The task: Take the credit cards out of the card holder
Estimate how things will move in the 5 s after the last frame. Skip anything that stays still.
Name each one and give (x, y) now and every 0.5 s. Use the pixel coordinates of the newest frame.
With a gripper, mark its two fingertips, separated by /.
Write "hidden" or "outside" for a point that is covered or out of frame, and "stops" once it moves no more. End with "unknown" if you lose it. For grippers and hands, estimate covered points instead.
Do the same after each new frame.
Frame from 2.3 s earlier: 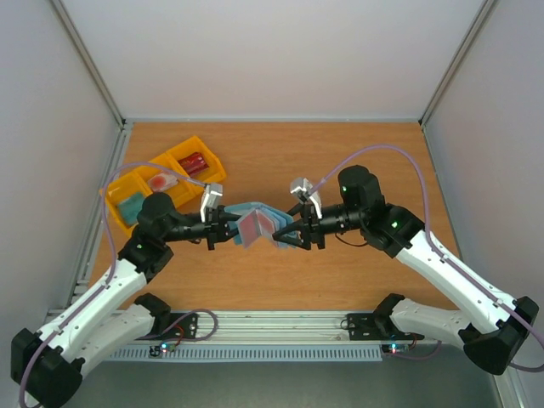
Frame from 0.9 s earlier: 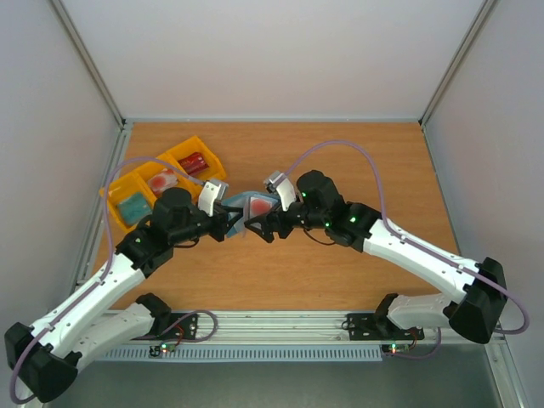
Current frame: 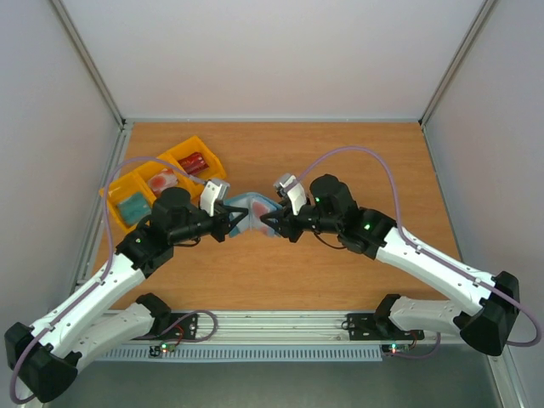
teal card holder: (254, 214) (259, 214) (264, 214) (269, 214) (266, 219) (263, 218) (259, 215) (257, 213) (259, 216) stops
white card with red circles: (264, 218) (267, 218) (271, 219) (275, 220) (273, 224) (272, 224) stops
robot's left gripper: (246, 210)/(247, 210) (235, 204)/(248, 211) (259, 212)/(265, 220) (256, 217)/(261, 221) (262, 226)/(263, 231) (257, 208)/(259, 218) (253, 200)/(258, 208) (257, 212)/(259, 220) (258, 219)/(259, 226) stops
robot's right gripper: (262, 220)/(266, 210) (284, 201)/(287, 199) (293, 208)/(295, 206) (273, 222)/(274, 219) (271, 230)/(271, 226) (267, 219)/(267, 215) (264, 209)/(265, 206) (266, 221)/(266, 217) (267, 225)/(267, 221) (268, 226)/(268, 222) (269, 230)/(268, 220)

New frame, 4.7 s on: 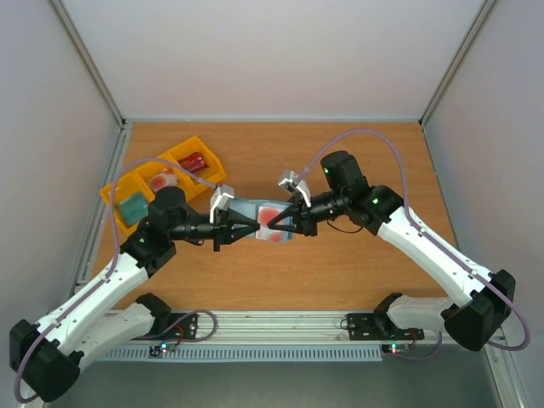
teal card holder: (260, 219) (263, 217) (265, 215) (270, 211) (276, 207) stops
white card with red circles: (270, 224) (268, 221) (265, 218) (240, 206) (199, 187) (166, 171) (161, 171) (162, 178) stops
robot's left gripper: (260, 226)/(260, 226) (257, 220)/(257, 220) (254, 218)/(254, 218) (248, 218)/(248, 219) (217, 205)/(217, 205) (157, 173)/(157, 173) (153, 170)/(154, 170) (157, 178)/(157, 178) (157, 177)/(157, 177) (153, 173)/(156, 176) (154, 160)/(159, 165)
robot's right gripper: (268, 226)/(268, 223) (271, 230)/(269, 217) (276, 224)/(275, 218) (280, 223)/(279, 220) (293, 210)/(294, 207) (293, 211)/(294, 208) (292, 212)/(293, 209) stops

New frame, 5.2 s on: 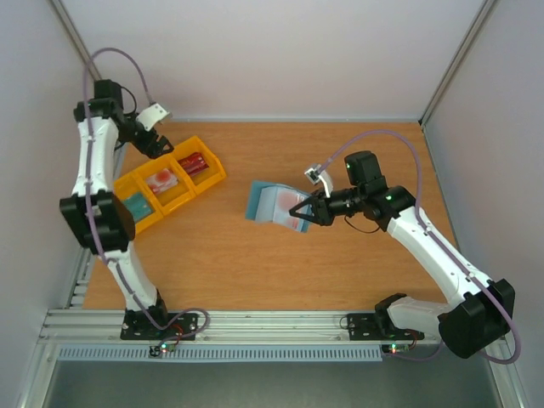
teal card holder: (279, 206) (271, 214) (263, 221) (257, 223) (256, 222) (256, 221) (257, 220) (258, 221) (260, 223) (261, 224) (278, 216)
white card with red circles: (289, 209) (280, 217) (272, 224) (267, 225) (268, 225) (268, 223) (271, 221) (270, 222) (270, 225) (271, 227) hidden
robot's left gripper: (157, 134)/(173, 150) (231, 190)/(239, 212) (243, 214)/(257, 229) (252, 226)/(252, 227) (250, 225)/(251, 225) (251, 226)/(251, 227) (253, 226)/(253, 226) (251, 218)/(255, 233) (250, 210)/(257, 225) (256, 222)/(256, 223) (257, 224)/(257, 225)
robot's right gripper: (291, 212)/(292, 209) (286, 213)/(288, 211) (273, 228)/(274, 225) (269, 230)/(270, 226) (272, 230)/(272, 219) (276, 224)/(277, 215) (261, 225)/(262, 214) (261, 220)/(262, 217) (260, 222)/(261, 219) (270, 222)/(272, 215) (276, 222)/(276, 219)

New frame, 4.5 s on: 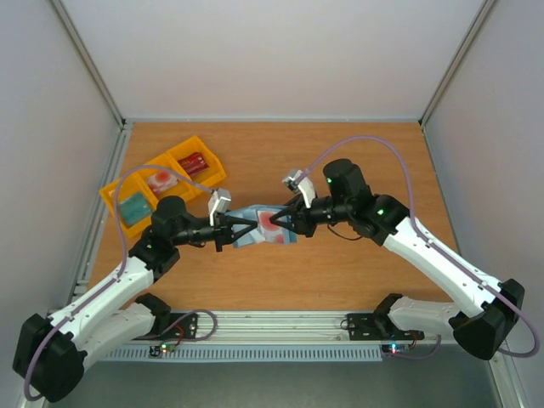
teal card holder: (261, 224) (280, 215) (298, 207) (276, 214) (255, 225) (248, 230) (247, 229) (248, 231) (248, 231) (250, 229) (251, 227)
white card with red circles: (271, 227) hidden hidden (269, 223) (264, 228) (257, 233) stops
robot's left gripper: (256, 222)/(256, 223) (257, 224)/(257, 225) (227, 202)/(239, 214) (255, 218)/(260, 225) (251, 225)/(254, 235) (242, 226)/(245, 237) (245, 228)/(247, 235) (246, 232)/(246, 232) (243, 231)/(243, 231) (240, 227)/(240, 227) (243, 231)/(245, 241)
robot's right gripper: (272, 220)/(274, 213) (276, 221)/(277, 219) (302, 203)/(304, 201) (280, 206)/(282, 204) (265, 221)/(265, 219) (261, 225)/(260, 222) (258, 223)/(257, 221) (261, 226)/(260, 223) (264, 228)/(263, 224) (270, 224)/(269, 221) (264, 222)/(263, 219)

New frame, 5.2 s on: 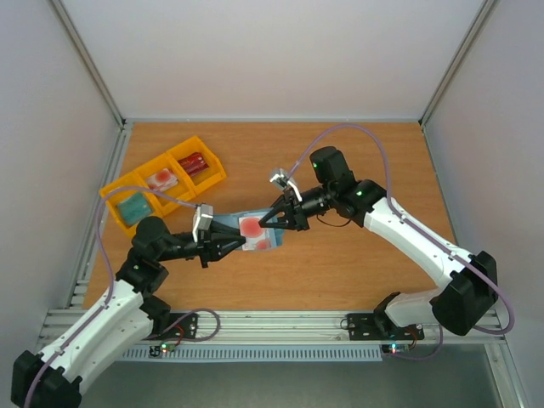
teal card holder: (248, 229) (247, 228) (248, 229) (264, 222) (282, 208) (290, 201) (289, 204) (286, 205) (285, 206) stops
white card with red circles: (255, 233) (253, 230) (252, 231) (247, 228) (217, 203) (181, 173) (162, 160) (158, 173) (162, 180) stops
robot's left gripper: (245, 233)/(245, 239) (244, 232)/(244, 233) (242, 233)/(242, 233) (241, 235)/(241, 235) (214, 208)/(214, 208) (163, 176)/(164, 176) (158, 161)/(158, 161) (152, 173)/(152, 173) (156, 178)/(156, 178) (150, 168)/(157, 176) (158, 123)/(173, 139)
robot's right gripper: (260, 224)/(259, 221) (261, 229)/(259, 220) (264, 227)/(264, 225) (276, 227)/(276, 224) (304, 200)/(305, 197) (304, 202)/(305, 200) (302, 203)/(303, 201) (300, 204)/(301, 202) stops

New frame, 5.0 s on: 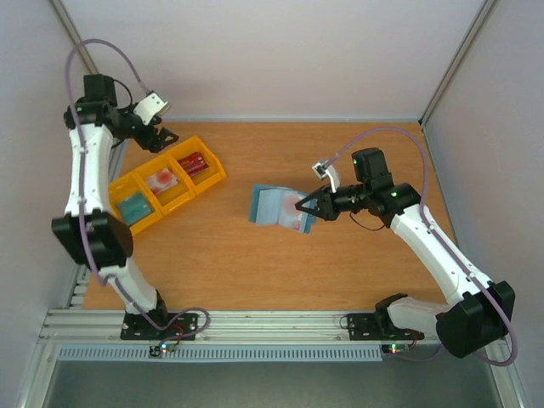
teal card holder: (283, 208) (271, 217) (260, 227) (249, 234) (244, 227) (241, 225) (244, 227) (244, 225) (242, 224) (238, 224) (235, 225)
robot's left gripper: (162, 121)/(178, 139) (227, 201)/(237, 227) (245, 230)/(249, 239) (239, 238)/(240, 238) (235, 234)/(236, 235) (236, 235)/(237, 236) (237, 235)/(237, 236) (237, 235)/(237, 236) (237, 236)/(237, 236) (231, 225)/(239, 235) (232, 225)/(238, 232)
robot's right gripper: (297, 206)/(297, 204) (286, 215)/(287, 213) (273, 230)/(273, 227) (263, 233)/(264, 223) (265, 240)/(266, 228) (251, 237)/(252, 223) (264, 235)/(264, 215) (266, 224)/(267, 218) (252, 228)/(253, 221) (252, 222)/(252, 219) (243, 227)/(243, 224)

